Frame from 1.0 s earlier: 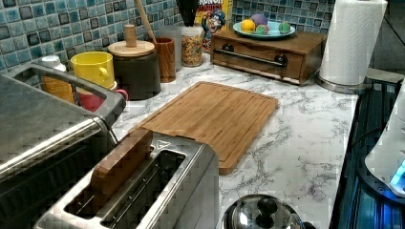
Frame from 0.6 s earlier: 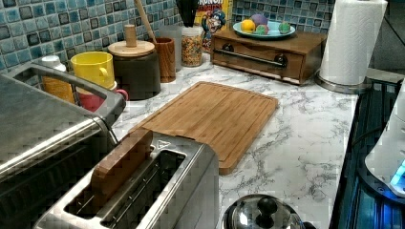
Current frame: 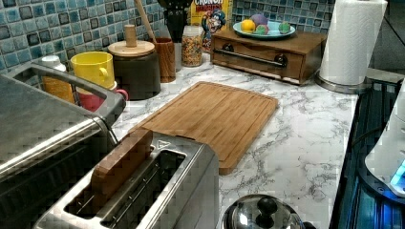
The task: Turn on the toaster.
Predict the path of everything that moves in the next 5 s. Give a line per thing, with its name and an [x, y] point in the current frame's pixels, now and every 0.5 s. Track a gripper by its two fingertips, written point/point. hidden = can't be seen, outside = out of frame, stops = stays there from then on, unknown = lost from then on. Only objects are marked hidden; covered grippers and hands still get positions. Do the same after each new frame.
brown wooden toast slice: [121, 171] [121, 171] [121, 171] [121, 171] [121, 171] [121, 171] [121, 171] [121, 172] [121, 175] [121, 182] [120, 189]
black robot gripper: [177, 42]/[178, 40] [189, 62]/[191, 61] [195, 77]/[196, 75] [190, 89]/[192, 87] [191, 102]/[193, 99] [191, 113]/[193, 111] [192, 128]/[193, 126] [192, 141]/[194, 139] [192, 145]/[194, 142] [188, 153]/[190, 150] [186, 160]/[188, 158]

